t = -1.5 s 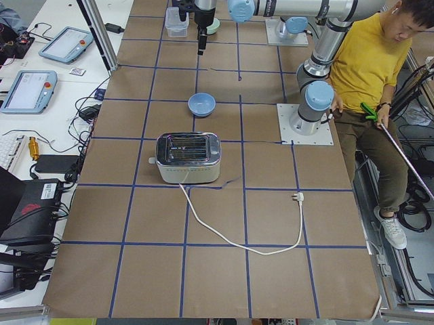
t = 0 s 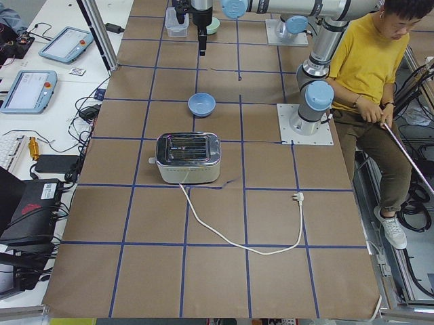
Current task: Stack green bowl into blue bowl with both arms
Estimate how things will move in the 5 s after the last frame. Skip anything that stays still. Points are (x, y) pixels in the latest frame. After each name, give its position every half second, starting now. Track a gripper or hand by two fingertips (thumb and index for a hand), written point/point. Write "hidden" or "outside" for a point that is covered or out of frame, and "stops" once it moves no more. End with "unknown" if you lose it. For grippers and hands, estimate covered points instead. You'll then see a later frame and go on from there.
blue bowl: (201, 104) (201, 104) (201, 104) (201, 104) (201, 104) (201, 104) (201, 104) (201, 104) (200, 90) (198, 75) (198, 65)
hand on the left: (381, 113)/(378, 121) (380, 112)/(377, 120) (379, 112)/(376, 120) (377, 112)/(374, 120) (374, 113)/(370, 123) (373, 113)/(369, 123) (373, 113)/(369, 123) (373, 113)/(369, 123) (376, 112)/(372, 121) (378, 111)/(375, 119) (380, 110)/(376, 118)
robot's left gripper: (203, 56)/(203, 43) (201, 56)/(201, 43) (201, 56)/(201, 43) (201, 56)/(201, 43) (200, 60)/(201, 46) (197, 93)/(197, 78) (196, 116)/(196, 101) (203, 121)/(202, 107) (203, 111)/(203, 107) (202, 88)/(202, 87) (205, 69)/(205, 68)
robot's right gripper: outside outside outside outside outside outside outside outside outside outside (209, 8)/outside

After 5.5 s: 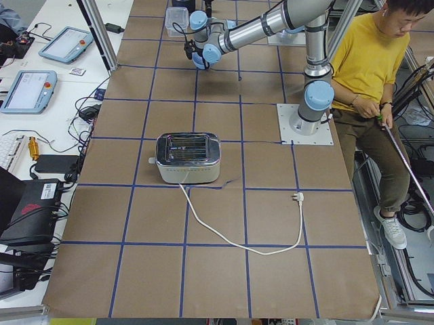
green bowl: (209, 25) (209, 25) (209, 25) (208, 25) (206, 25) (203, 25) (201, 30) (199, 40) (197, 49) (197, 55) (197, 60)
robot's left gripper: (208, 69)/(208, 68) (201, 68)/(201, 67) (200, 71)/(199, 68) (192, 71)/(191, 60) (194, 54)/(197, 43) stops
robot's right gripper: (209, 25)/(208, 16) (208, 31)/(206, 22) (210, 36)/(208, 27) (209, 34)/(209, 31) (205, 28)/(205, 28) (201, 29)/(201, 28) (197, 41)/(197, 41) (192, 55)/(193, 54) (193, 60)/(193, 59) (195, 63)/(195, 62) (194, 64)/(195, 62)

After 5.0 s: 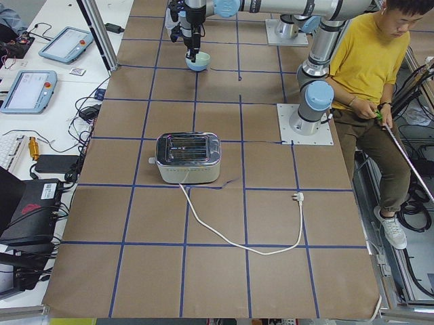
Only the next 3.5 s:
robot's right gripper: (194, 64)/(195, 62) (193, 63)/(194, 60) (186, 50)/(190, 40) (186, 23)/(190, 13) outside outside stops

